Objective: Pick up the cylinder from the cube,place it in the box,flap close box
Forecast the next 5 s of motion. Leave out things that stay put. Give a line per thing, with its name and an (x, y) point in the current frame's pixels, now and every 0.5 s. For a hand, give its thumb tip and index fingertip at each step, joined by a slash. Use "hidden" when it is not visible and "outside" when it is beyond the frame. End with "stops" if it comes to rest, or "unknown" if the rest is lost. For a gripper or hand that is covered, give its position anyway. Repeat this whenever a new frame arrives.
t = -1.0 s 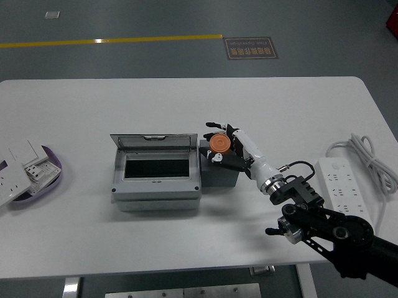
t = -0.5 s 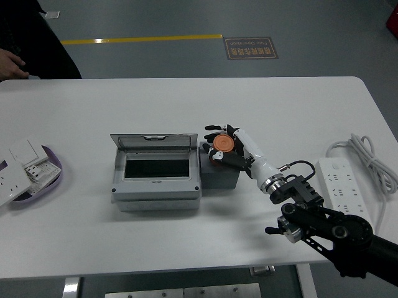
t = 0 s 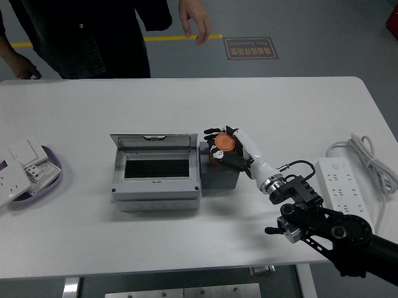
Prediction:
orange cylinder: (222, 149) (229, 138) (241, 119) (234, 119) (190, 148) (178, 155) (169, 160) (169, 163) (168, 172) stops
transparent hinged box lid: (155, 142) (155, 142) (155, 140) (155, 136) stops
white and black robot hand: (210, 142)/(204, 132) (217, 130)/(212, 122) (227, 107)/(222, 101) (213, 108)/(207, 99) (165, 155)/(158, 145) (156, 161)/(152, 154) (144, 166)/(137, 153) (147, 171)/(137, 154) (146, 176)/(142, 150) (133, 158)/(135, 118) (141, 151)/(144, 115)
human hand on the left: (40, 77)/(34, 81) (100, 92)/(88, 108) (134, 119)/(112, 149) (136, 121)/(116, 151) stops
human hand on the right: (188, 36)/(198, 44) (176, 113)/(193, 131) (178, 126)/(199, 148) (180, 121)/(199, 147) (182, 119)/(200, 146) (183, 120)/(201, 144) (183, 120)/(200, 144) (183, 119)/(200, 145) stops

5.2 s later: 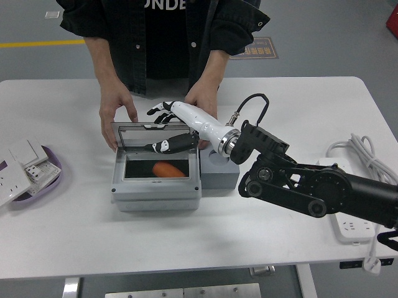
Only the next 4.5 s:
transparent hinged box lid: (155, 136) (155, 159) (156, 165) stops
white and black robot hand: (144, 148)/(147, 114) (150, 171)/(150, 138) (182, 136)/(183, 109) (265, 104)/(263, 80) (333, 87)/(335, 63) (366, 76)/(380, 49) (376, 75)/(392, 49) outside outside (388, 65)/(397, 43)
human hand on the left: (136, 122)/(116, 151) (136, 126)/(115, 152) (67, 70)/(58, 91) outside outside outside outside outside outside outside
human hand on the right: (184, 119)/(201, 148) (182, 125)/(205, 142) (138, 94)/(150, 109) outside outside outside outside outside outside outside

